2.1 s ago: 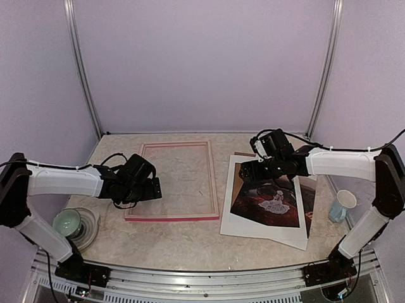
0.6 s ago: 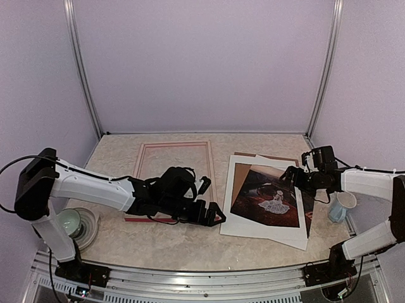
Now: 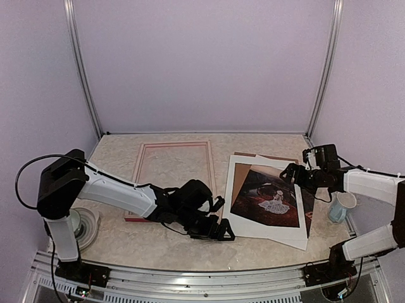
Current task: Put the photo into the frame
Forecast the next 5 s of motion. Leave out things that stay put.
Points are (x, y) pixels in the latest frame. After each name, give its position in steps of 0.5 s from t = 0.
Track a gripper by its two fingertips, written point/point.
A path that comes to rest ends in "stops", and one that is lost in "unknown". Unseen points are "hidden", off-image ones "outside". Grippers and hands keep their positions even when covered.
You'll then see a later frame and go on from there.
white mat board: (263, 194) (263, 194) (263, 194) (263, 194) (264, 194) (268, 191) (270, 188) (271, 188) (271, 187) (265, 188) (256, 185)
robot's left gripper: (214, 238)/(234, 239) (217, 236)/(237, 234) (219, 234)/(236, 228) (219, 232)/(234, 225) (220, 229)/(233, 220) (228, 222)/(239, 212) (233, 217)/(241, 206) (233, 217)/(241, 205) (234, 216)/(242, 204) (229, 219)/(237, 208) (216, 200)/(224, 188)
robot's right gripper: (281, 175)/(299, 184) (283, 172)/(301, 181) (284, 170)/(301, 179) (280, 181)/(298, 190) (278, 190)/(296, 198) (277, 188)/(294, 197) (272, 187)/(288, 196) (248, 193)/(264, 200) (227, 186)/(242, 195) (219, 181)/(230, 191) (215, 178)/(224, 187)

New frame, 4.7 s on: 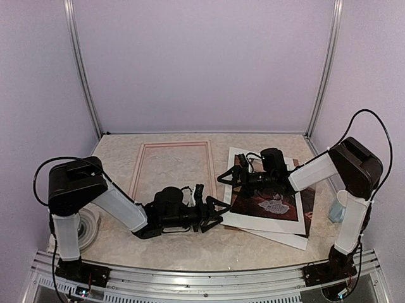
white mat board: (263, 189) (249, 182) (234, 184) (218, 186) (202, 188) (201, 188) (201, 188) (201, 188) (200, 188) (199, 189) (197, 187)
robot's left gripper: (222, 219)/(230, 208) (192, 187)/(202, 175) (129, 181)/(140, 165) (120, 191)/(130, 175) (128, 191)/(138, 176) (151, 179)/(168, 168) (154, 193)/(174, 186) (154, 195)/(174, 188) (155, 200)/(175, 192) (156, 200)/(175, 192) (153, 196)/(172, 187)
robot's right gripper: (218, 179)/(228, 190) (206, 168)/(216, 176) (176, 173)/(189, 178) (156, 195)/(169, 197) (171, 196)/(189, 195) (217, 174)/(233, 178) (229, 169)/(244, 177) (229, 165)/(242, 175) (227, 163)/(237, 176) (229, 172)/(234, 182) (231, 179)/(232, 180)

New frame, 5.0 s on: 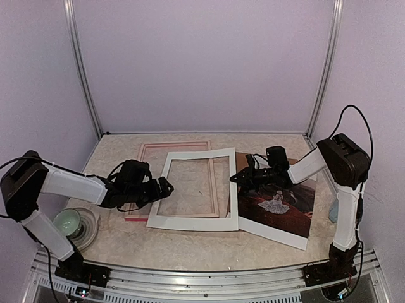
white mat board: (197, 187) (195, 178) (190, 177) (186, 176) (181, 175) (175, 176) stops
robot's left gripper: (153, 197)/(172, 188) (142, 186)/(160, 176) (125, 188)/(143, 176) (115, 191)/(132, 177) (115, 192)/(131, 178) (117, 194)/(133, 179) (118, 195)/(133, 181) (119, 197)/(134, 182) stops
robot's right gripper: (231, 179)/(232, 180) (224, 161)/(225, 162) (215, 166)/(216, 167) (209, 164)/(209, 165) (209, 157)/(210, 158) (202, 162)/(203, 163) (202, 162)/(203, 163) (199, 159)/(200, 160) (195, 161)/(202, 166) (190, 159)/(201, 164) (192, 164)/(206, 167)

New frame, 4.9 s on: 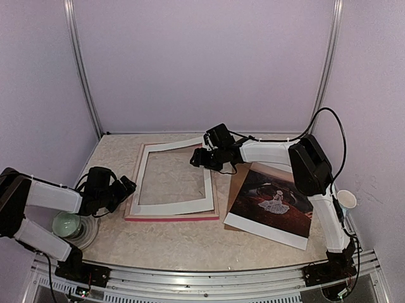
robot's left gripper: (120, 199)/(135, 185) (120, 199)/(134, 185) (120, 199)/(134, 184) (120, 199)/(135, 184) (121, 199)/(135, 184) (122, 199)/(136, 185) (119, 195)/(136, 182) (117, 192)/(134, 182) (119, 193)/(137, 184) (120, 193)/(136, 184) (119, 188)/(135, 180)
robot's right gripper: (191, 162)/(205, 165) (191, 161)/(207, 163) (194, 165)/(210, 165) (196, 166)/(212, 166) (200, 166)/(220, 168) (195, 128)/(215, 131) (202, 162)/(222, 161) (209, 160)/(222, 159) (208, 161)/(222, 159) (209, 159)/(227, 157) (221, 145)/(243, 146)

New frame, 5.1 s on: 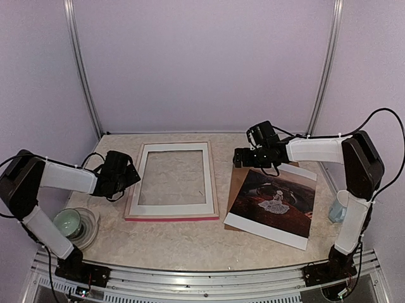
robot's left gripper: (119, 182)/(135, 173) (126, 155)/(143, 147) (131, 151)/(147, 145) (132, 157)/(147, 152) (131, 154)/(148, 149) (151, 141)/(173, 137) (191, 177)/(215, 180) (214, 184)/(237, 190) (222, 194)/(245, 202) (223, 196)/(245, 205) (223, 197)/(244, 207)
robot's right gripper: (233, 160)/(255, 161) (247, 170)/(268, 172) (246, 174)/(268, 176) (245, 171)/(266, 174) (251, 173)/(272, 178) (281, 179)/(299, 190) (293, 183)/(308, 198) (301, 190)/(318, 207) (300, 195)/(317, 211) (297, 189)/(313, 205) (297, 189)/(312, 206)

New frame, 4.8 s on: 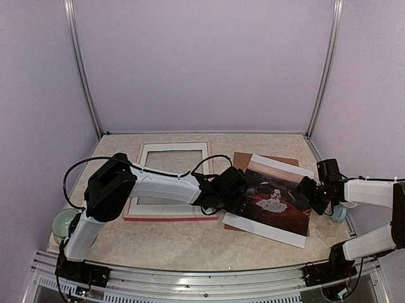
photo of woman in white dress: (273, 197) (273, 197) (272, 196) (272, 196) (271, 196) (270, 194) (268, 191) (263, 187) (262, 186) (257, 183) (255, 184)
robot's left gripper: (223, 197)/(244, 206) (224, 197)/(245, 207) (224, 197)/(244, 208) (224, 197)/(244, 208) (224, 197)/(244, 208) (224, 197)/(244, 208) (222, 197)/(243, 207) (220, 185)/(242, 194) (233, 179)/(258, 192) (251, 168)/(277, 178) (234, 187)/(258, 194)
robot's right gripper: (297, 189)/(313, 205) (297, 189)/(313, 205) (298, 186)/(313, 203) (296, 190)/(312, 205) (296, 181)/(310, 197) (289, 172)/(300, 187) (290, 174)/(297, 182) (288, 172)/(289, 173) (285, 165)/(286, 167) (267, 162)/(270, 166) (256, 164)/(262, 170)

